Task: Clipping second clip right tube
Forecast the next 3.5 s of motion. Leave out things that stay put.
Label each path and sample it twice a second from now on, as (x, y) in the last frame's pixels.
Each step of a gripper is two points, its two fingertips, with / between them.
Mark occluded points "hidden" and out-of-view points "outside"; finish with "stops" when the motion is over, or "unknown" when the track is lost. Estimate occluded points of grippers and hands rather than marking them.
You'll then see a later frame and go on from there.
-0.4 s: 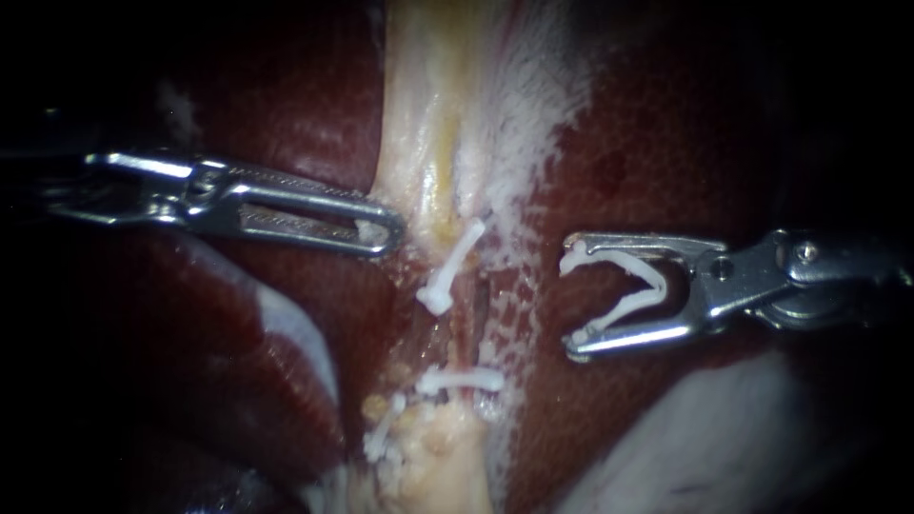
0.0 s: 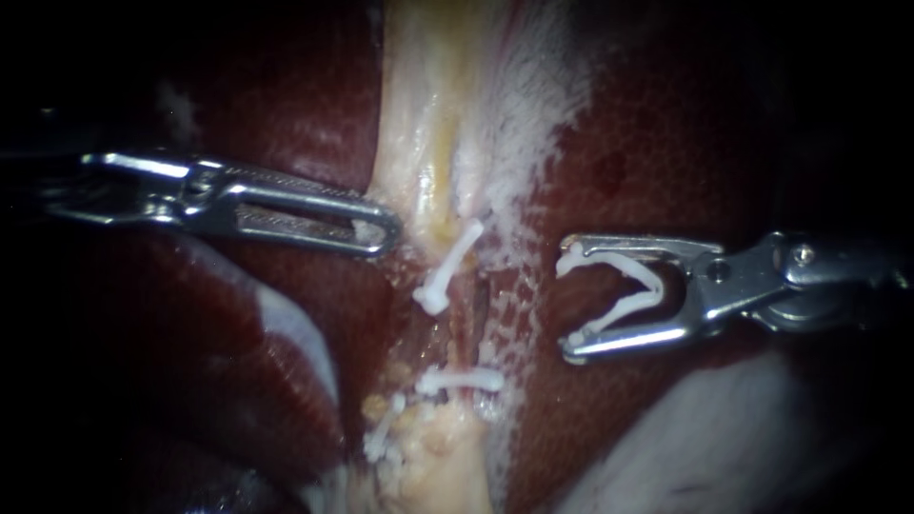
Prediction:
white surgical clip: (611, 296) (554, 323) (497, 350) (456, 368) (445, 408) (441, 405) (438, 394) (436, 388)
pale gallbladder tissue: (434, 131) (407, 138) (381, 145) (377, 146) (381, 147) stops
left gripper: (397, 237)/(388, 221) (339, 224)/(332, 211) (281, 212)/(275, 200) (276, 209)/(271, 197) (282, 210)/(276, 198) stops
right gripper: (561, 244)/(563, 354) (507, 273)/(507, 378) (453, 302)/(452, 401) (423, 318)/(411, 421) (409, 362)/(401, 461) (401, 373)/(394, 444) (394, 377)/(387, 418) (390, 380)/(383, 404)

